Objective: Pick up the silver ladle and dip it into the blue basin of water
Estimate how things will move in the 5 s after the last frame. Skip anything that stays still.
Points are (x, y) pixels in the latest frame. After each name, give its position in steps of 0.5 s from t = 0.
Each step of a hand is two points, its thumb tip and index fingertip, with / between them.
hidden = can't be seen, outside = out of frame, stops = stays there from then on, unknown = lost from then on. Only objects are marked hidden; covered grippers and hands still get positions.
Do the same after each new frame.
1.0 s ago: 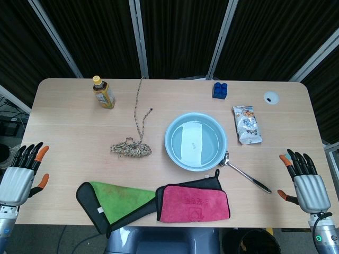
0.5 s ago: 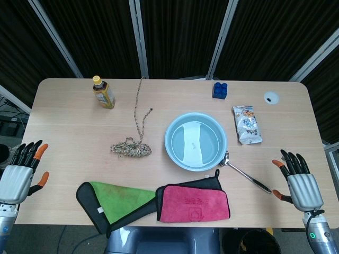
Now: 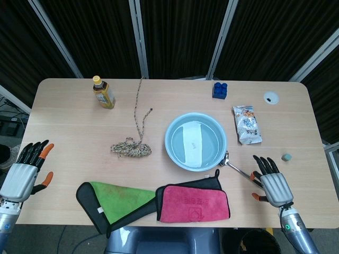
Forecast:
silver ladle: (245, 174) (245, 174) (245, 174) (245, 174) (246, 172) (246, 173) (251, 171) (255, 171) (264, 167) (274, 159) (272, 157)
left robot hand: (51, 173)/(52, 144) (55, 173)/(57, 144) (56, 171)/(58, 143) (54, 169)/(57, 141) (55, 170)/(57, 142) (54, 170)/(57, 142) (55, 171)/(59, 143) (55, 171)/(59, 144) (56, 173)/(60, 145) (58, 173)/(62, 146) (59, 173)/(64, 146)
right robot hand: (253, 194)/(252, 178) (249, 185)/(247, 172) (246, 182)/(245, 169) (245, 180)/(244, 169) (244, 176)/(244, 169) (246, 174)/(246, 170) (251, 174)/(251, 169) (256, 174)/(256, 169) (266, 169)/(266, 165) (276, 161)/(277, 157) (274, 159)/(274, 155)

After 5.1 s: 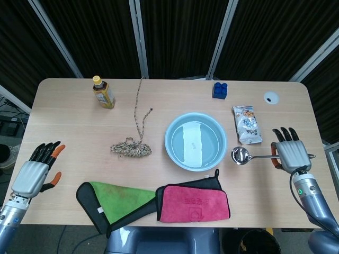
silver ladle: (271, 157) (258, 158) (253, 158) (253, 160) (252, 165) (245, 160) (235, 157) (220, 153) (217, 156) (215, 158) (213, 154)
left robot hand: (59, 173)/(64, 146) (56, 173)/(60, 145) (55, 173)/(59, 145) (54, 174)/(58, 146) (50, 176)/(53, 148) (50, 176)/(53, 148) (51, 175)/(54, 147) (47, 175)/(50, 146) stops
right robot hand: (273, 159)/(274, 155) (261, 159)/(261, 155) (256, 159)/(257, 155) (257, 161)/(257, 156) (255, 166)/(255, 161) (248, 161)/(248, 157) (240, 158)/(239, 153) (227, 156)/(225, 151) (224, 158)/(222, 152) (223, 160)/(221, 155) (222, 156)/(221, 151)

